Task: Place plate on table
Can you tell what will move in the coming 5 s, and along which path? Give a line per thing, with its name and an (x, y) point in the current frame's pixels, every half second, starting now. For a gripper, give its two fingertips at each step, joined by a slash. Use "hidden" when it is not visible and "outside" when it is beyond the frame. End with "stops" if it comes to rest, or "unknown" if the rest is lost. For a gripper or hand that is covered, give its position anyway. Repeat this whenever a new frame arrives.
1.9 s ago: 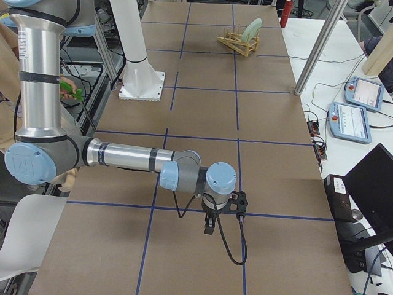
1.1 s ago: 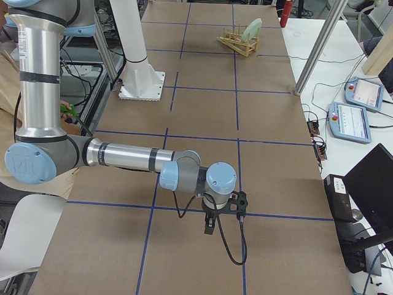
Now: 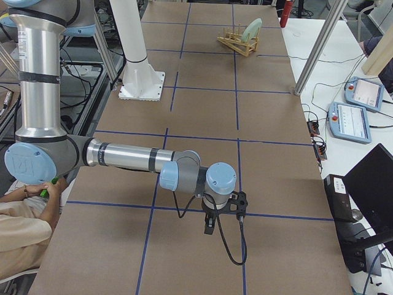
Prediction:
pale green plate: (251, 31) (251, 31) (251, 31) (251, 31) (251, 30) (250, 29) (250, 29) (249, 28) (235, 43) (221, 58) (214, 61)
robot's left gripper: (245, 8)/(252, 6) (249, 24)/(259, 21) (250, 27)/(258, 25) (253, 27)/(258, 26) (256, 25)/(257, 25) (258, 18)/(258, 18) (259, 4)/(260, 3) (254, 22)/(254, 22) (238, 48)/(239, 48) (232, 60)/(232, 61) (226, 61)/(227, 62)

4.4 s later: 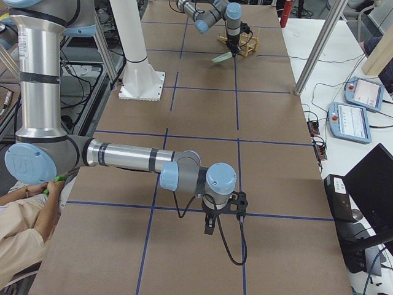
pale green plate: (223, 57) (215, 60) (207, 63) (205, 65) stops
robot's left gripper: (232, 58)/(233, 59) (228, 61)/(229, 61) (216, 68)/(217, 69) (213, 67)/(217, 73) (226, 49)/(233, 58) (244, 18)/(247, 25) outside outside outside stops

